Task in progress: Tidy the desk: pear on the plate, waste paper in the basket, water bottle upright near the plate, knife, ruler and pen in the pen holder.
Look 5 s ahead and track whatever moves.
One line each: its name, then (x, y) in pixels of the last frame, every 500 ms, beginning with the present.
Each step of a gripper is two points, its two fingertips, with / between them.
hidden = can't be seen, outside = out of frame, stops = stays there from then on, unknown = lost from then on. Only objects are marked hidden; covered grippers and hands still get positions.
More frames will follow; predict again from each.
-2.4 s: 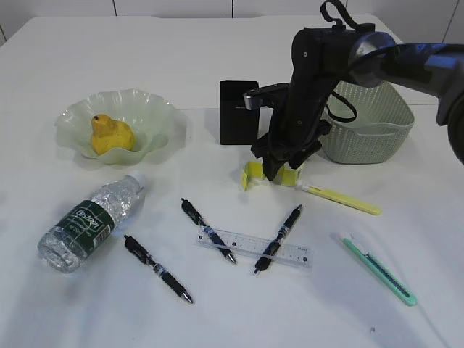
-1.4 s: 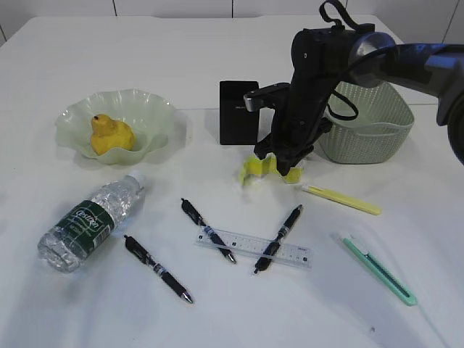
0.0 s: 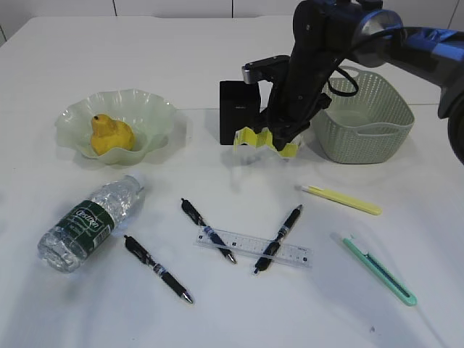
folded yellow waste paper: (266, 141) (265, 133) (262, 104) (289, 83) (331, 67) (346, 66) (362, 65) (357, 76) (355, 120) stops
robot's right gripper: (279, 146)/(279, 146) (278, 137)/(278, 137) (276, 109)/(276, 109) (302, 89)/(302, 89) (342, 72)/(342, 72) (370, 70)/(370, 70) (373, 70)/(373, 70) (368, 71)/(370, 70) (361, 71)/(388, 68) (355, 71)/(383, 70) (371, 24)/(399, 24)

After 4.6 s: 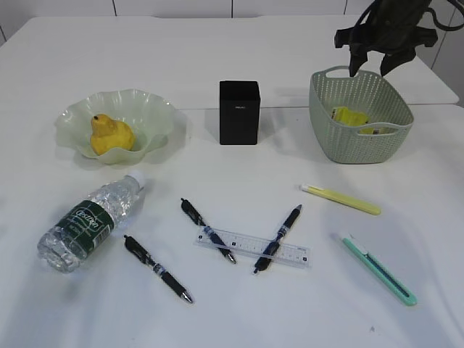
robot's right gripper: (355, 71)/(382, 70) (375, 12)/(404, 12) (401, 51)/(432, 48) (420, 77)/(446, 76) (406, 131)/(428, 129) (397, 143)/(419, 140) (395, 138)/(417, 135) stops

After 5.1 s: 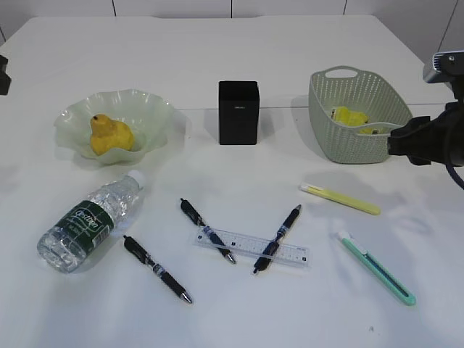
robot's left gripper: outside/(1, 85) (36, 113)/(51, 114) (55, 122)/(77, 123) (88, 152)/(113, 157) (99, 157)/(126, 163) (102, 184)/(128, 190) (104, 200)/(131, 207) (101, 198)/(128, 206) (102, 207)/(124, 214) stops

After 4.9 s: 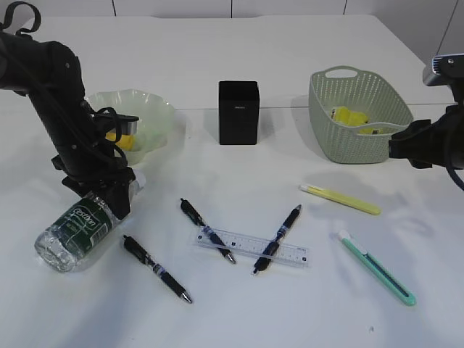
clear water bottle with green label: (88, 223) (86, 201) (86, 183) (79, 181) (69, 159) (56, 164) (49, 162) (48, 148) (49, 136) (48, 131) (64, 149)
robot's left gripper: (103, 208)/(121, 213) (102, 189)/(121, 195) (105, 170)/(124, 174) (98, 174)/(118, 177) (92, 138)/(113, 141) (71, 142)/(94, 148) (62, 144)/(87, 150) (44, 129)/(72, 135) (47, 114)/(75, 120) (35, 92)/(65, 95) (66, 133)/(92, 137)

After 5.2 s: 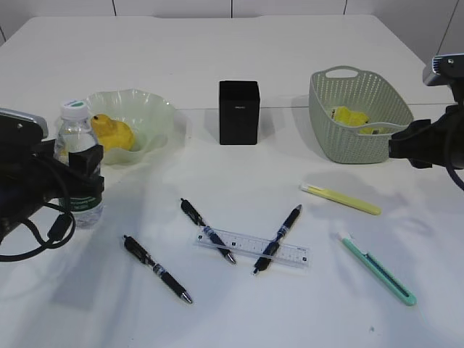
clear water bottle with green label: (79, 167) (109, 155) (126, 149) (128, 149) stops
robot's left gripper: (75, 144)/(100, 149) (112, 135)/(134, 142) (128, 132)/(149, 139) (129, 132)/(149, 140) (127, 132)/(151, 140) (126, 131)/(153, 141) (124, 123)/(153, 134) (121, 120)/(151, 131) (112, 98)/(145, 108) (105, 78)/(139, 86) (89, 57)/(125, 65)

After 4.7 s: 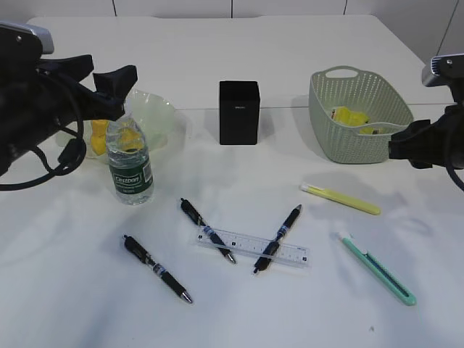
robot's left gripper: (98, 65)/(134, 73) (79, 56)/(117, 65) (31, 35)/(74, 45) outside outside outside outside outside outside outside outside
robot's right gripper: (396, 142)/(418, 139) (396, 144)/(418, 140) (400, 154)/(422, 151) (404, 164)/(426, 160) (412, 178)/(435, 174) (433, 175)/(458, 171) (423, 174)/(448, 171) (408, 186)/(431, 183) (389, 211)/(408, 205) (384, 220)/(403, 215) (365, 215)/(384, 209)

